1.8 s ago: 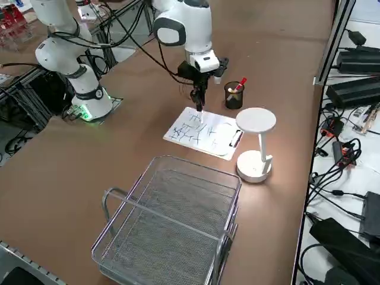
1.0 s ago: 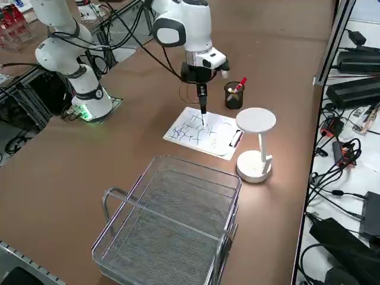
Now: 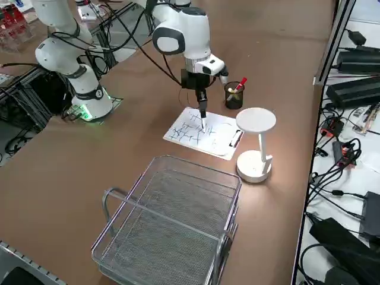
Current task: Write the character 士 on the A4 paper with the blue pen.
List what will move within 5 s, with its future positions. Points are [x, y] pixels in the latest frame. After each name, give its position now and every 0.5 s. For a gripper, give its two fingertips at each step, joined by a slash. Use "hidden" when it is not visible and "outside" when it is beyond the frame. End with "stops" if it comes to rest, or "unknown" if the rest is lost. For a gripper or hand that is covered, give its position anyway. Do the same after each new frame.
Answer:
blue pen with white barrel: [203, 121] [203, 120] [202, 119] [202, 118] [200, 117] [199, 115] [199, 113] [200, 112] [203, 105] [210, 92] [222, 75]
gripper: [203, 116]/[202, 113] [202, 116]/[202, 113] [202, 115]/[202, 112] [201, 113]/[201, 110] [198, 112]/[198, 110] [198, 110]/[197, 107] [197, 110]/[197, 107] [198, 107]/[198, 105] [202, 101]/[202, 98] [204, 85]/[204, 82] [217, 62]/[218, 59]

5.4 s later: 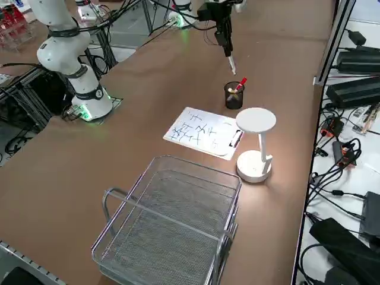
blue pen with white barrel: [231, 62] [234, 67] [236, 73] [235, 81] [233, 87] [232, 91] [231, 94] stops
gripper: [228, 55]/[229, 53] [234, 59]/[235, 56] [234, 67]/[235, 65] [233, 74]/[233, 72] [232, 81]/[232, 79] [231, 85]/[231, 82] [230, 88]/[231, 82] [232, 86]/[235, 75] [231, 80]/[236, 69] [218, 65]/[230, 52] [190, 53]/[208, 39]

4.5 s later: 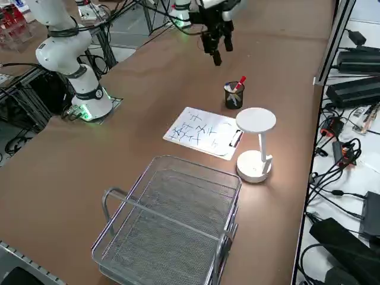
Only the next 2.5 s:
gripper: [218, 65]/[230, 52] [190, 53]/[208, 39] [171, 41]/[188, 26] [169, 33]/[184, 18] [171, 33]/[185, 19] [179, 38]/[192, 24]

